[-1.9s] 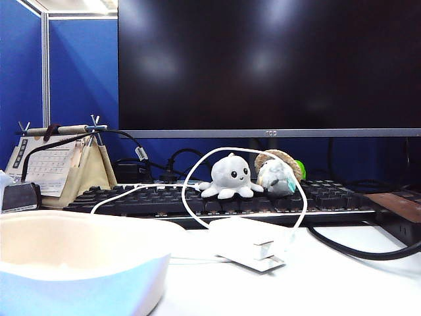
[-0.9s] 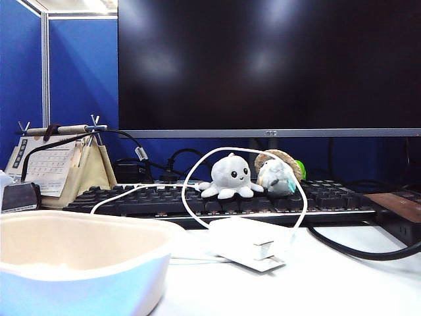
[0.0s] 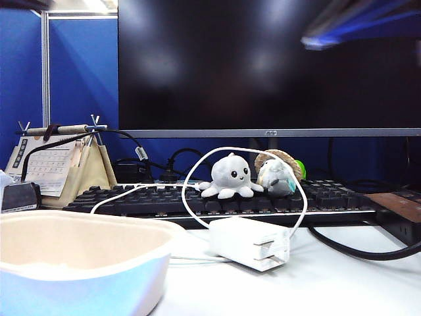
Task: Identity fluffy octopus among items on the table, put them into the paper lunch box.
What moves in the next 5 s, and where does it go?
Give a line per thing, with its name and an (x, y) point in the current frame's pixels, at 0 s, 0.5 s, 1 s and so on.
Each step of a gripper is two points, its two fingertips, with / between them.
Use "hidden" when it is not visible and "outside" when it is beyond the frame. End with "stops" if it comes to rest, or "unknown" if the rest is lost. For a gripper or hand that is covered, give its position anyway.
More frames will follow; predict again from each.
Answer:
grey plush octopus: (231, 178) (231, 178) (231, 178) (231, 178) (231, 178) (230, 178) (229, 179) (226, 181) (226, 182) (227, 180) (222, 176)
plush toy with straw hat: (278, 174) (278, 174) (278, 174) (278, 174) (278, 174) (279, 176) (281, 179) (280, 181) (280, 182) (279, 180) (278, 177)
robot's left gripper: (46, 7)/(46, 7) (72, 72)/(72, 72) (109, 17)/(109, 17) (111, 20)/(111, 20) stops
robot's right gripper: (320, 34)/(320, 34) (271, 7)/(271, 7) (258, 87)/(259, 87) (226, 136)/(245, 151) (227, 127)/(247, 138) (211, 145)/(238, 155) (213, 165)/(242, 173) (212, 175)/(240, 182) (222, 181)/(236, 184) (223, 179)/(237, 182) (213, 175)/(226, 181)

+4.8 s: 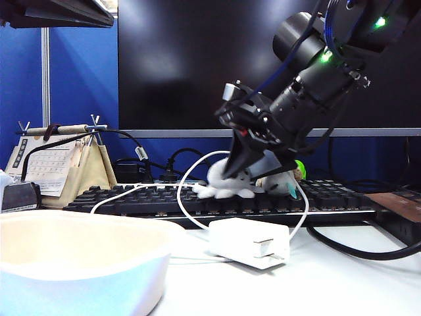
grey plush octopus: (227, 179) (217, 167) (216, 104) (141, 67) (110, 65) (75, 70) (59, 103) (52, 145) (54, 166) (59, 197) (60, 214)
robot's left gripper: (111, 22)/(111, 22) (111, 22)/(111, 22) (111, 21)/(111, 21) (106, 33)/(106, 33) outside outside stops
robot's right gripper: (221, 177)/(235, 182) (214, 163)/(228, 169) (213, 88)/(226, 104) (137, 29)/(153, 62) (125, 31)/(142, 64) (67, 5)/(91, 44) (47, 76)/(74, 104) (38, 116)/(65, 139) (40, 154)/(68, 172) (39, 172)/(83, 196) (38, 171)/(86, 196)

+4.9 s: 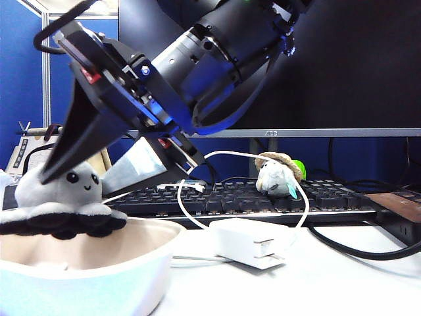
grey plush octopus: (59, 199) (60, 244) stops
robot's right gripper: (40, 172)/(84, 196) (38, 171)/(85, 196) (101, 43)/(102, 43) outside outside outside outside outside outside stops

